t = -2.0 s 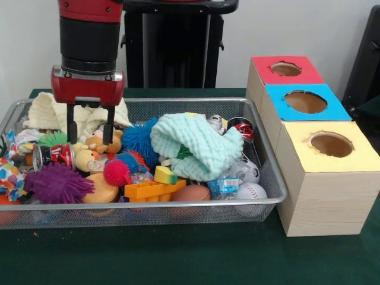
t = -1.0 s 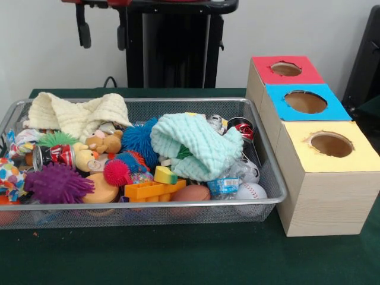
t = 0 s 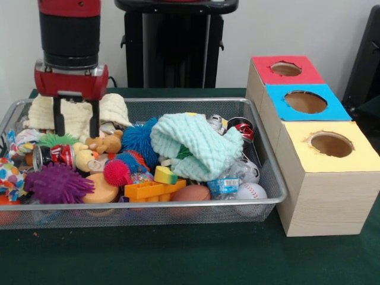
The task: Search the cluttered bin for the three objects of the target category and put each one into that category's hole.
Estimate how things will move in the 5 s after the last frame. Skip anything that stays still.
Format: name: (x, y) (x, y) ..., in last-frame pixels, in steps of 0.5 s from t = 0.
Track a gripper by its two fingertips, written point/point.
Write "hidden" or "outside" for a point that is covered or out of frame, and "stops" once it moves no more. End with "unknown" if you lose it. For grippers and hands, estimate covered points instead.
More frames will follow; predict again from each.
multicolored crumpled wrapper: (7, 179) (7, 179) (7, 179) (8, 179) (9, 180) (9, 180) (9, 180) (9, 170) (9, 160) (13, 167) (15, 169)
white patterned crumpled wrapper: (25, 142) (25, 142) (25, 142) (25, 142) (25, 142) (25, 142) (26, 141) (27, 132) (27, 123) (28, 142) (28, 142)
red and black soda can: (54, 157) (54, 157) (54, 157) (54, 157) (54, 157) (54, 157) (56, 157) (56, 149) (56, 140) (54, 156) (55, 159)
green spiky rubber toy: (57, 145) (57, 145) (57, 145) (57, 145) (57, 145) (57, 145) (59, 145) (59, 137) (60, 129) (62, 145) (61, 146)
cream knitted cloth: (78, 115) (78, 115) (78, 115) (78, 115) (78, 115) (79, 115) (79, 115) (81, 107) (82, 100) (80, 115) (80, 116)
wire mesh bin: (131, 162) (131, 162) (131, 162) (131, 162) (131, 162) (131, 161) (132, 161) (133, 156) (134, 150) (131, 160) (131, 160)
gripper: (83, 139)/(57, 138) (19, 152)/outside outside outside outside outside outside outside outside (12, 139)/outside (43, 136)/(19, 135)

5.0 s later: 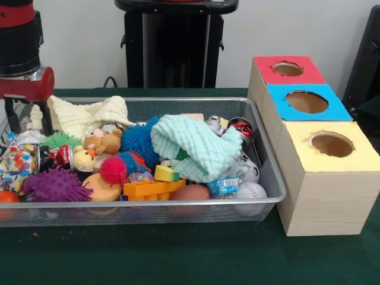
multicolored crumpled wrapper: (15, 169) (15, 169) (15, 169) (14, 169) (12, 169) (9, 173) (8, 172) (33, 116) (65, 85) (159, 103) (234, 104)
red and black soda can: (55, 159) (55, 159) (55, 159) (53, 159) (46, 159) (46, 159) (46, 157) (74, 132) stops
green spiky rubber toy: (61, 146) (61, 146) (61, 146) (61, 146) (62, 146) (63, 146) (63, 146) (55, 153) stops
gripper: (30, 136)/(6, 134) (45, 136)/(21, 135) (51, 142)/(27, 141) (46, 156)/(22, 155) (32, 165)/(7, 163) (24, 184)/(6, 183) (13, 188)/(13, 188) (24, 146)/(24, 146) (53, 94)/(53, 94) (118, 105)/(118, 105) (215, 107)/(215, 107)

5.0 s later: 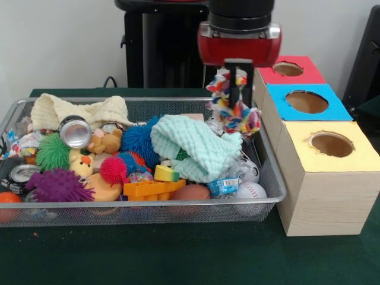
multicolored crumpled wrapper: (234, 104) (269, 114) (294, 111) (320, 120) (333, 154) (338, 144) (331, 129) (328, 157) hidden hidden hidden
gripper: (235, 110)/(235, 110) (272, 127)/(272, 127) (294, 112)/(294, 112) (325, 126)/(325, 126) (334, 166)/(334, 166) (339, 153)/(339, 153) (327, 134)/(327, 134) (324, 171)/(324, 171) (320, 180)/(315, 178) (323, 178)/(306, 171) (334, 150)/(314, 143)

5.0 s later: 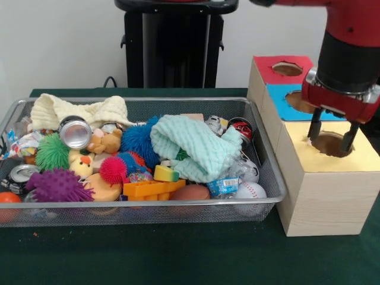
white patterned crumpled wrapper: (25, 145) (25, 145) (25, 145) (25, 145) (25, 145) (25, 145) (25, 145) (25, 145) (24, 146) (22, 152) (21, 156)
gripper: (334, 150)/(314, 143) (318, 120)/(291, 111) (218, 78)/(194, 68) (107, 66)/(89, 57) (85, 79)/(68, 69) (79, 93)/(60, 84) (68, 104)/(48, 96) (64, 117)/(44, 111) (68, 138)/(49, 134) (62, 144)/(42, 140) (59, 142)/(39, 138)

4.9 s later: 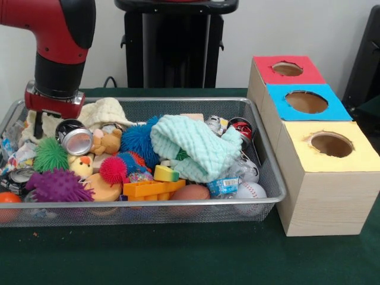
white patterned crumpled wrapper: (21, 157) (22, 152) (22, 151) (22, 151) (22, 151) (21, 145) (28, 153) (29, 156) (27, 155) (28, 152) (35, 146)
red and black soda can: (74, 137) (74, 137) (69, 140) (60, 142) (41, 156) (41, 156) (41, 156) (40, 157) (41, 156) (42, 160) (42, 160)
green spiky rubber toy: (52, 156) (52, 156) (52, 156) (54, 156) (64, 152) (64, 152) (65, 152) (65, 153) (65, 152) (66, 152) (70, 151)
gripper: (59, 144)/(39, 140) (68, 122)/(47, 119) (69, 121)/(47, 118) (41, 122)/(18, 118) (21, 121)/outside (49, 135)/(29, 132) (54, 146)/(33, 145) (52, 149)/(31, 147) (37, 142)/(14, 140) (34, 158)/(10, 155) (52, 160)/(30, 158)

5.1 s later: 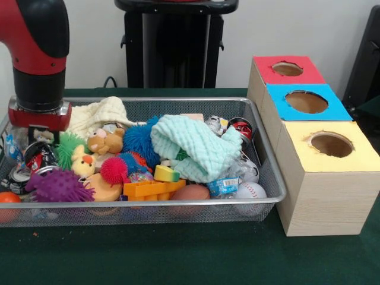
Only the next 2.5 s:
white patterned crumpled wrapper: (37, 144) (43, 139) (60, 97) (106, 65) (162, 74) (200, 75)
red and black soda can: (42, 160) (46, 157) (41, 160) (58, 164) stops
green spiky rubber toy: (71, 151) (74, 149) (69, 144) (113, 103) (167, 123) (202, 131)
cream knitted cloth: (82, 119) (90, 118) (100, 115) (106, 111) (104, 109) (104, 109)
mint knitted cloth: (197, 147) (197, 147) (197, 147) (197, 148) (203, 150) (210, 153)
gripper: (50, 159)/(32, 158) (52, 154)/(52, 154) (71, 90)/(71, 90) (105, 66)/(105, 66) (175, 83)/(175, 83) (228, 81)/(228, 81)

